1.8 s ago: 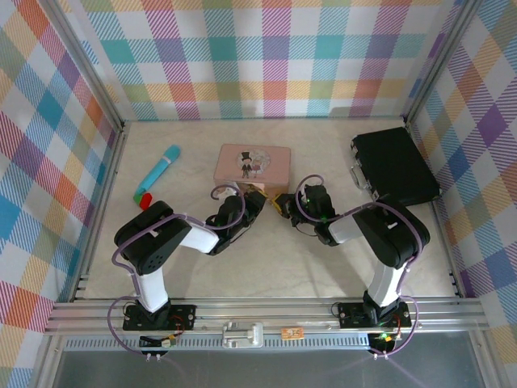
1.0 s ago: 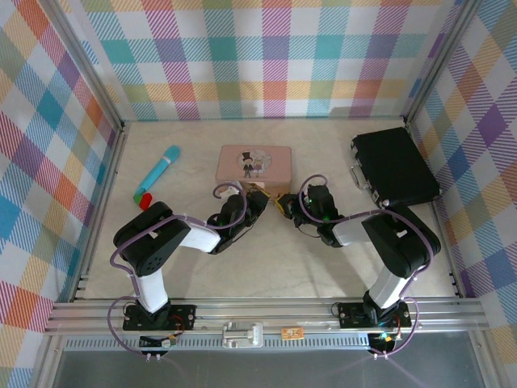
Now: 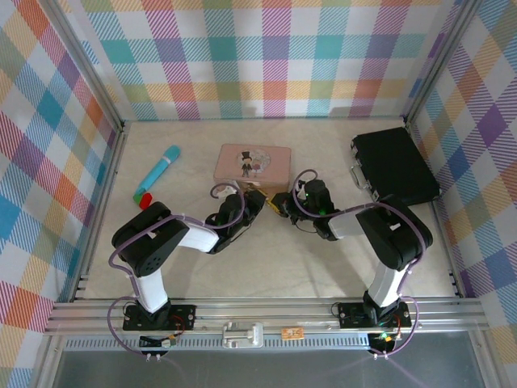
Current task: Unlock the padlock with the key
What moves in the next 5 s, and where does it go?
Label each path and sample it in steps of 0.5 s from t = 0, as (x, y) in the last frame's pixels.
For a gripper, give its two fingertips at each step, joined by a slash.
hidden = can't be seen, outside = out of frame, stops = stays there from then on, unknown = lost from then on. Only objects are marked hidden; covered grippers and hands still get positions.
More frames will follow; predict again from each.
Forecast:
pink tin box: (253, 170) (255, 169) (258, 168) (260, 167) (260, 166) (267, 172) stops
small brass padlock: (258, 191) (261, 185) (264, 180) (267, 175) (267, 175) (268, 194) (265, 200) (261, 201) (260, 200) (260, 200) (257, 198)
small metal key: (269, 201) (272, 195) (275, 189) (277, 184) (276, 184) (280, 200) (276, 210) (268, 214) (264, 213) stops
robot's left gripper: (264, 196)/(265, 194) (267, 180)/(268, 179) (269, 176)/(270, 175) (272, 178)/(273, 177) (272, 180)/(272, 178) (272, 196)/(273, 195) (266, 210)/(271, 205) (241, 203)/(251, 192) (216, 200)/(227, 187) (224, 204)/(234, 192) (232, 206)/(240, 196)
robot's right gripper: (268, 201)/(268, 201) (271, 187)/(271, 187) (272, 183)/(272, 183) (274, 183)/(276, 188) (274, 184)/(275, 187) (276, 195)/(281, 204) (282, 202)/(291, 207) (267, 210)/(281, 207) (264, 222)/(277, 213) (267, 219)/(275, 213) (270, 209)/(272, 208)

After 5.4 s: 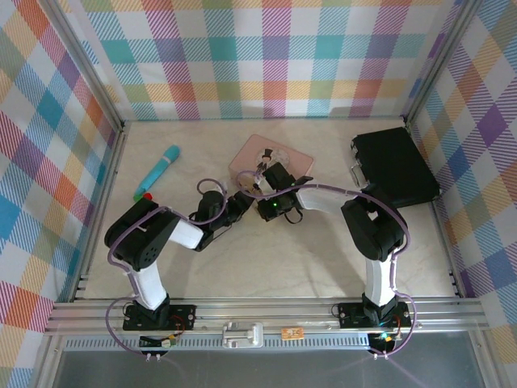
pink tin box: (271, 170) (264, 169) (261, 169) (260, 170) (257, 170) stops
small brass padlock: (254, 196) (253, 199) (252, 200) (251, 200) (249, 199) (242, 197) (237, 193) (235, 201) (234, 214) stops
small metal key: (262, 209) (259, 212) (258, 213) (258, 212) (257, 210) (250, 204) (245, 199) (241, 209) (238, 224) (235, 230) (234, 229)
robot's left gripper: (249, 203)/(254, 196) (254, 198)/(256, 196) (255, 197)/(255, 196) (251, 195)/(251, 195) (248, 194)/(248, 194) (237, 190)/(237, 190) (227, 187)/(227, 187) (226, 186)/(227, 186) (233, 208)/(233, 208) (217, 205)/(236, 198) (163, 188)/(189, 181)
robot's right gripper: (262, 214)/(263, 213) (260, 217)/(261, 217) (260, 215)/(263, 214) (275, 188)/(295, 191) (284, 179)/(302, 186) (281, 179)/(295, 189) (280, 178)/(294, 189) (279, 176)/(299, 184) (312, 177)/(339, 178) (344, 190)/(371, 191) (343, 188)/(367, 188)

